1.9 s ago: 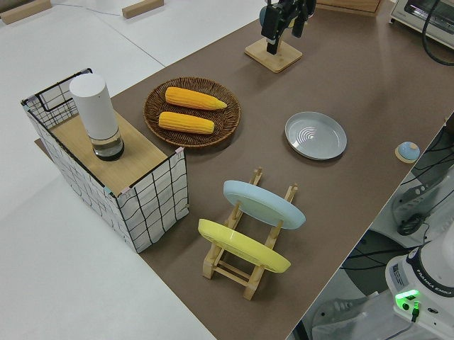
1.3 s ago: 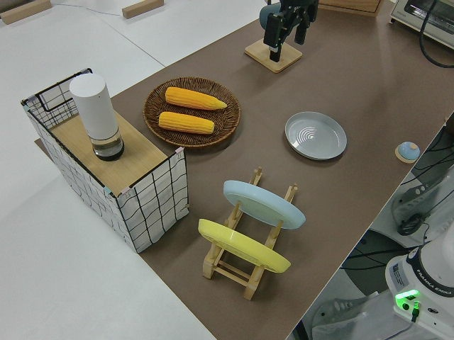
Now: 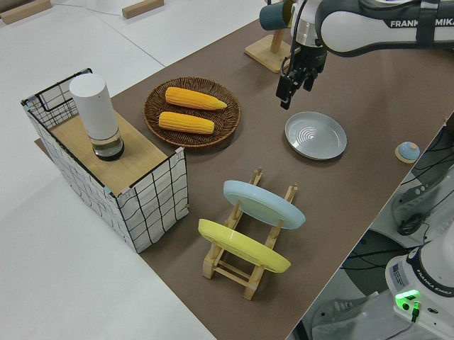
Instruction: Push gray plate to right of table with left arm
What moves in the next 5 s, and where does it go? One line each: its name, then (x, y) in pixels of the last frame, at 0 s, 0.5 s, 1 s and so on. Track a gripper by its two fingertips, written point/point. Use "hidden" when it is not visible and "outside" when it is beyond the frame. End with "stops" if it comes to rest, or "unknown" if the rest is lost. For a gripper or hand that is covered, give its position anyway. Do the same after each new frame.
gray plate: (316, 135) (316, 135) (316, 135) (316, 135) (316, 135) (320, 130) (333, 115) (345, 99) (355, 87) (362, 78) (370, 73)
black robot gripper: (285, 108)/(307, 90) (288, 131)/(307, 114) (292, 154)/(306, 138) (293, 152)/(304, 140) (294, 149)/(301, 141) (299, 142)/(304, 138) (315, 128)/(319, 124) (330, 114)/(334, 110) (342, 102)/(346, 98) (352, 93)/(356, 90) (360, 88)/(364, 85)

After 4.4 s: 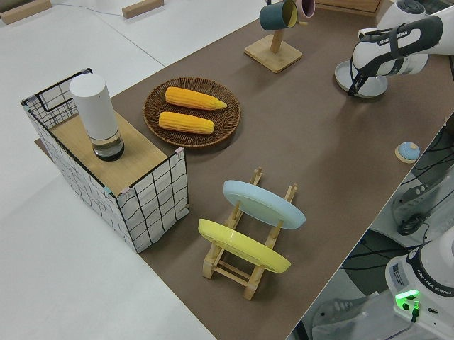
gray plate: (361, 79) (368, 74) (375, 70) (381, 66) stops
black robot gripper: (350, 94)/(354, 91) (359, 89)/(362, 86) (367, 85)/(370, 81) (372, 81)/(376, 76) (366, 82)/(372, 74) (360, 84)/(368, 73) (352, 84)/(363, 70) (341, 81)/(353, 66) (329, 78)/(344, 62) (324, 74)/(339, 58) (316, 77)/(330, 62)

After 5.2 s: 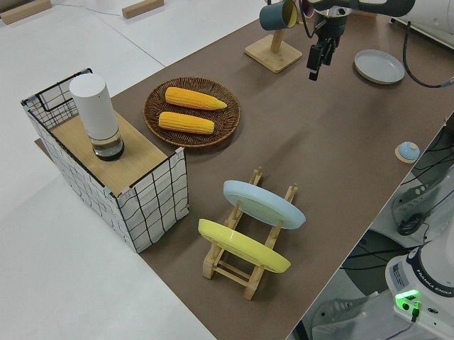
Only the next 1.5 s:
black robot gripper: (313, 79)/(326, 64) (298, 74)/(314, 60) (285, 70)/(303, 55) (278, 66)/(300, 50)

